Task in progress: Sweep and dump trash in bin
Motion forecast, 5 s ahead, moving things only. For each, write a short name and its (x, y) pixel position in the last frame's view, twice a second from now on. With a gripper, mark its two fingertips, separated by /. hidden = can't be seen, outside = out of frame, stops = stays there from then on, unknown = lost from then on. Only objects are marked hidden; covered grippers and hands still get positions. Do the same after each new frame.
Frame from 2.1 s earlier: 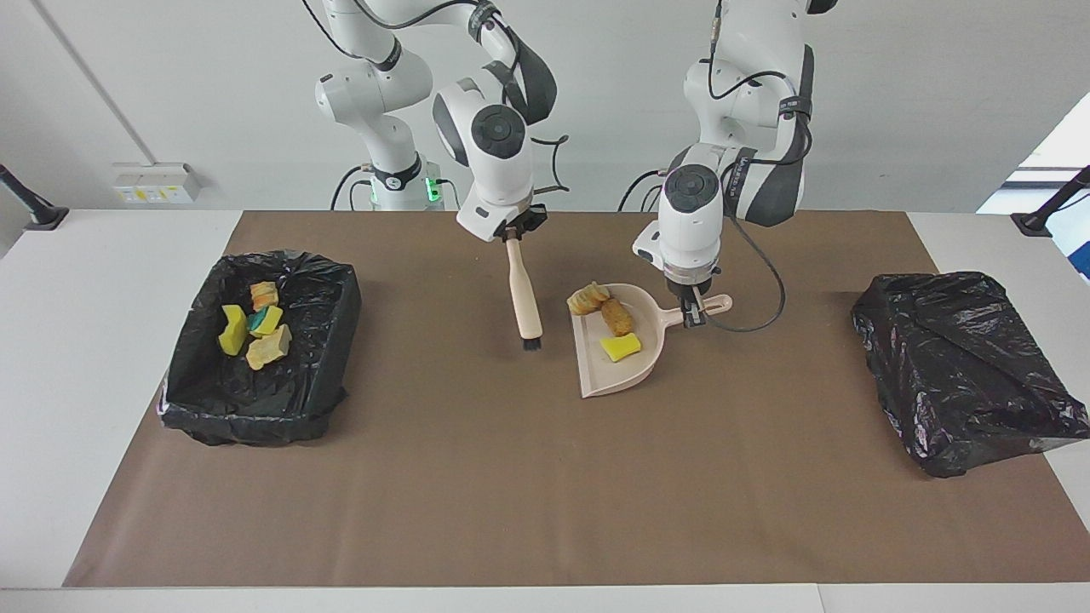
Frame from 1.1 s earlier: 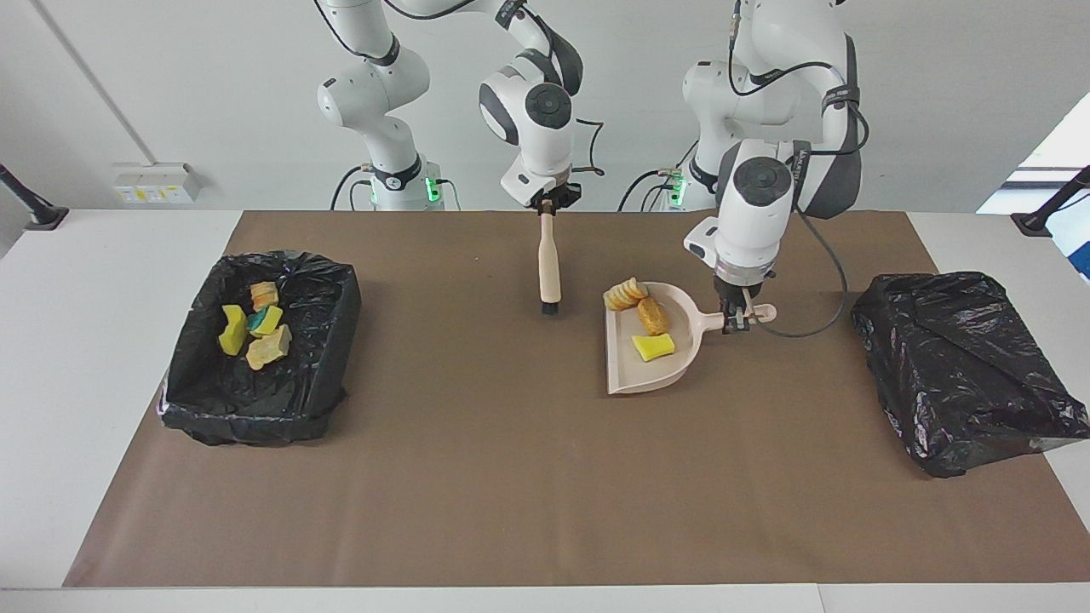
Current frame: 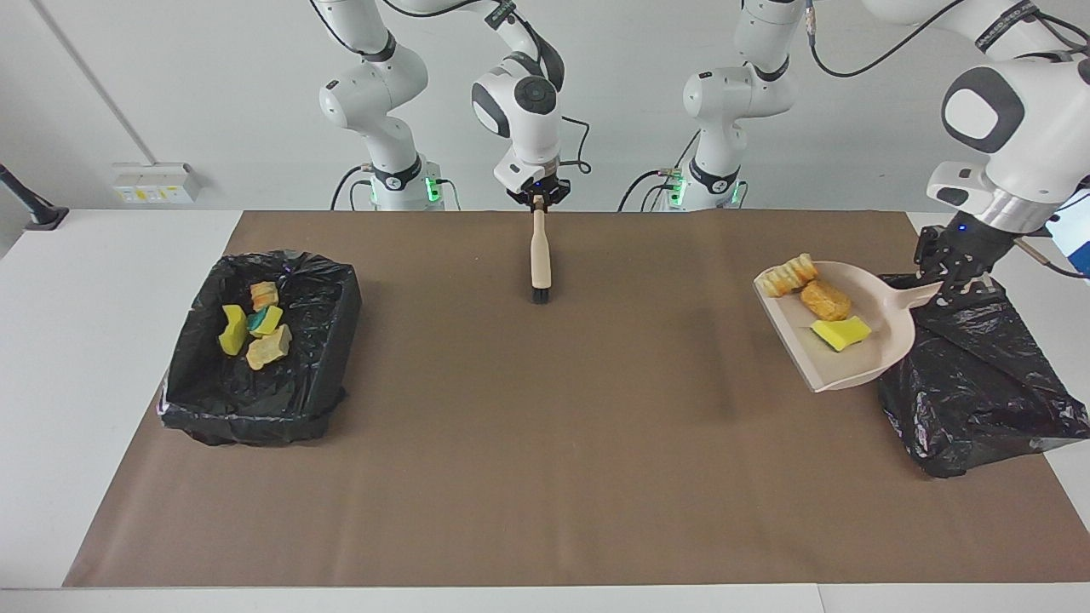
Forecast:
pale pink dustpan: (841, 322) (918, 320) (986, 317) (1014, 332) (1038, 333) (1057, 322) (1054, 321) (1027, 336) (933, 364) (807, 399) (672, 427)
striped bread piece: (789, 276) (858, 274) (922, 276) (951, 293) (935, 313) (932, 323) stops
orange-brown nugget: (826, 301) (896, 298) (963, 297) (995, 311) (998, 319) (974, 336) stops
yellow sponge piece: (840, 332) (920, 327) (988, 324) (1019, 340) (1030, 348) (1017, 355) (1008, 371) hidden hidden (1008, 371) (1008, 371)
robot's left gripper: (922, 293)/(933, 307) (988, 277)/(1003, 291) (1061, 270)/(1078, 283) outside outside outside outside outside (1056, 313)/(1071, 330) (891, 345)/(906, 360) (701, 352)/(717, 362)
robot's right gripper: (534, 210)/(545, 210) (530, 213)/(540, 213) (527, 222)/(538, 222) (523, 222)/(543, 222) (514, 226)/(555, 225) (478, 253)/(524, 256) (397, 254)/(447, 260) (337, 228)/(392, 236) (294, 224)/(350, 233) (292, 225)/(347, 234) (269, 219)/(321, 232)

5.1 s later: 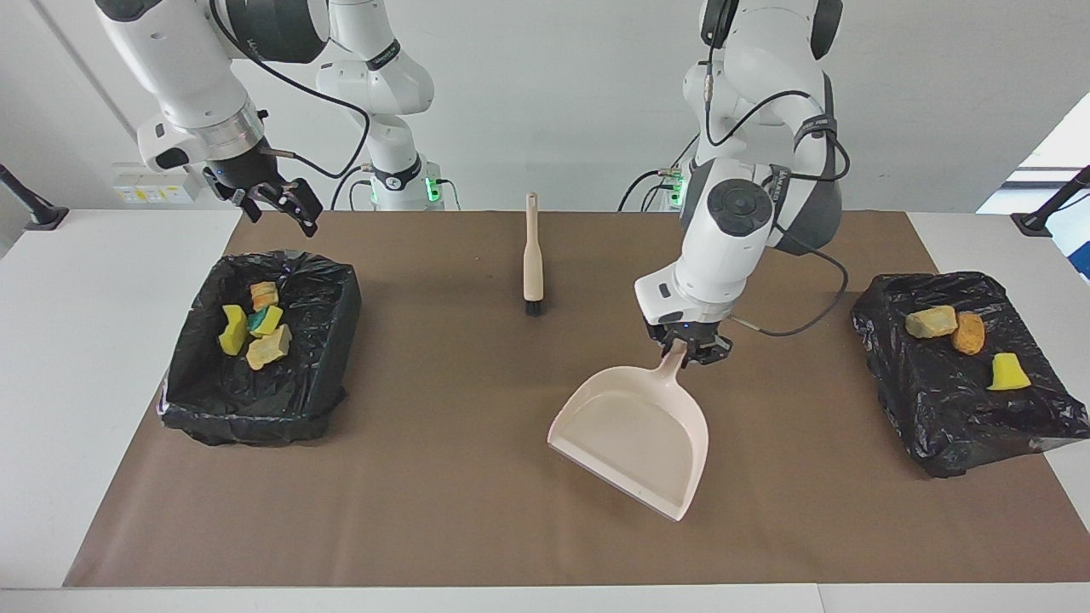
pale pink dustpan: (634, 434) (601, 445) (558, 446) (540, 437) stops
robot's left gripper: (667, 355)/(684, 364) (589, 368)/(607, 369) (548, 373)/(565, 375) (536, 364)/(552, 366) (526, 360)/(565, 364) (568, 343)/(619, 351) (660, 310)/(715, 319) (748, 255)/(808, 265) (816, 210)/(879, 218) (831, 187)/(892, 193) (856, 197)/(917, 202)

